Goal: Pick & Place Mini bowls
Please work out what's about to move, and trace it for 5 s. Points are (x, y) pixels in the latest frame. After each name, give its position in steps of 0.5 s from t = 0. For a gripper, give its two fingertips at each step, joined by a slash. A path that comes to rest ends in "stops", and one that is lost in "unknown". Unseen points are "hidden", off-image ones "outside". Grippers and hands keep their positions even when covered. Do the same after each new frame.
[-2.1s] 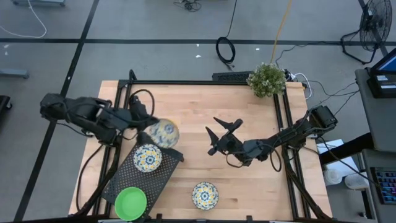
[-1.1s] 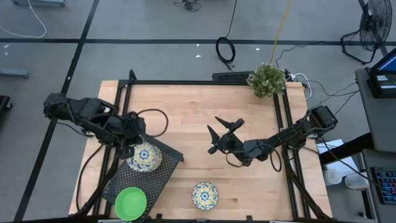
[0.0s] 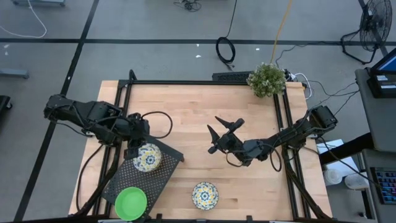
yellow patterned mini bowl: (205, 196) (205, 196) (205, 196) (206, 195) (206, 195) (211, 190) (218, 181) (218, 163) (213, 154) (209, 153) (206, 154)
robot's left gripper: (145, 141)/(145, 144) (157, 125)/(157, 128) (171, 125)/(171, 127) stops
robot's right gripper: (208, 124)/(215, 117) (199, 153)/(203, 143) (210, 175)/(212, 166) (216, 187)/(219, 179) (213, 191)/(215, 183) (214, 189)/(216, 182) (221, 170)/(223, 166) (221, 160)/(222, 157) (220, 153)/(221, 150) (216, 156)/(217, 153) (211, 158)/(213, 153)

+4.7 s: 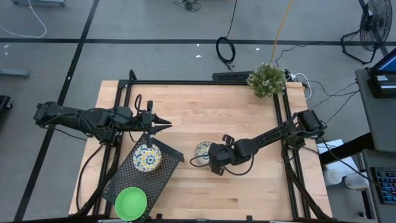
yellow patterned mini bowl: (207, 154) (206, 154) (206, 154) (207, 154) (207, 154) (209, 155) (212, 160) (206, 146) (205, 127) (202, 120) (201, 120)
robot's left gripper: (172, 123)/(172, 125) (172, 123)/(172, 125) (172, 123)/(172, 125) (172, 123)/(172, 125) (172, 123)/(172, 125) (172, 123)/(172, 125) (172, 123)/(172, 125) (172, 123)/(172, 125) (182, 125)/(183, 131) (187, 115)/(190, 125) (190, 113)/(194, 122)
robot's right gripper: (215, 156)/(216, 153) (212, 156)/(215, 149) (216, 152)/(220, 145) (214, 152)/(218, 146) (214, 152)/(217, 147) (215, 150)/(216, 148) (217, 149)/(217, 149) (211, 136)/(211, 136) (210, 121)/(210, 121) (212, 115)/(212, 115) (212, 115)/(212, 115)

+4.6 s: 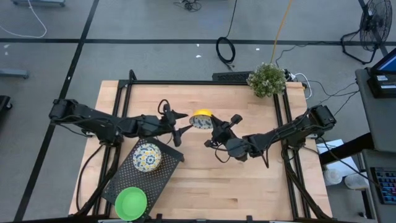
yellow patterned mini bowl: (202, 120) (200, 120) (199, 119) (190, 126) (176, 134) (161, 145) (147, 155) (146, 157) stops
robot's left gripper: (189, 115)/(192, 125) (190, 113)/(194, 121) (190, 111)/(192, 116) (190, 114)/(190, 114) (166, 117)/(166, 117) (142, 137)/(142, 137) (143, 144)/(143, 144) (145, 146)/(145, 147) (149, 143)/(149, 146) (145, 144)/(145, 153) (144, 135)/(143, 144)
robot's right gripper: (212, 115)/(212, 115) (210, 116)/(210, 116) (208, 117)/(208, 117) (205, 123)/(205, 123) stops

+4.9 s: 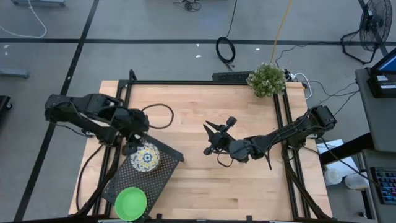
robot's left gripper: (144, 137)/(143, 146) (134, 107)/(135, 117) (136, 103)/(136, 113) (140, 115)/(139, 125) (150, 121)/(149, 130) (154, 123)/(155, 131) (155, 128)/(154, 136) stops
robot's right gripper: (204, 123)/(206, 121) (207, 128)/(209, 125) (215, 127)/(217, 125) (220, 125)/(222, 122) (237, 123)/(238, 120) (245, 132)/(245, 129) (253, 137)/(252, 134) (249, 140)/(249, 137) stops

